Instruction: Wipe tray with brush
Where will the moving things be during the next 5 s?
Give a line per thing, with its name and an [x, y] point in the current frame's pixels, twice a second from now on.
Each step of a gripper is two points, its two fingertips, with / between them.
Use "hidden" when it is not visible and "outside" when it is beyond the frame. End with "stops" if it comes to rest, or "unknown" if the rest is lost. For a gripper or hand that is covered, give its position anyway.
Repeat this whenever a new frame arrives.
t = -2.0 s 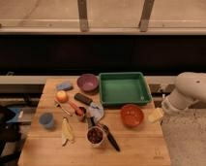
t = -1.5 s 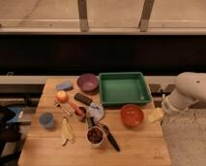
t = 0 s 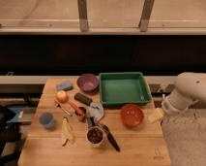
robot's right gripper: [151, 122]/[172, 117] [139, 125]/[159, 118] [127, 123]/[145, 114] [113, 121]/[130, 110] [108, 121]/[124, 110] [106, 124]/[121, 113] [101, 123]/[114, 112] [97, 124]/[109, 113] [95, 126]/[107, 115] [95, 128]/[107, 118] [96, 130]/[108, 120]

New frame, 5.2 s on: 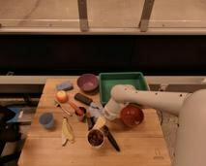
black-handled dish brush: [104, 132] [104, 132] [104, 132] [102, 133] [99, 135] [101, 132] [106, 124] [115, 112] [118, 106] [119, 101] [121, 100]
robot's right gripper: [96, 130]/[109, 120] [96, 130]/[109, 120] [97, 130]/[109, 121] [101, 127]/[105, 124] [102, 130]/[103, 129] [104, 130]/[105, 129] [109, 118]/[110, 118] [119, 108]/[120, 107] [123, 96]/[124, 96] [123, 97]/[124, 96] [127, 97]/[128, 96]

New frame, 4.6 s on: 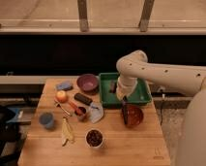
black-handled dish brush: [120, 101] [122, 100] [122, 94] [123, 90] [123, 87] [123, 88] [123, 89] [128, 89] [127, 88] [122, 87] [118, 87]
robot's right gripper: [124, 97]/[125, 96] [126, 96]/[127, 96] [126, 91]/[127, 91] [128, 85]/[129, 85] [126, 84]/[127, 84] [126, 86]/[127, 85] [126, 86]/[128, 85] [131, 87]/[133, 87] [132, 84]/[133, 84] [124, 85]/[125, 84] [120, 84]/[121, 84]

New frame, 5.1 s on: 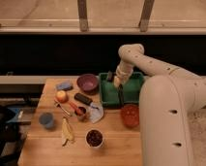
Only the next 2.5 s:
black-handled dish brush: [117, 88] [117, 93] [128, 94] [128, 90] [120, 92] [116, 94]
robot's right gripper: [120, 85]/[121, 84] [120, 90]/[121, 89] [132, 91]/[133, 91] [131, 86]/[132, 85] [120, 86]/[121, 86] [122, 93]/[123, 92]

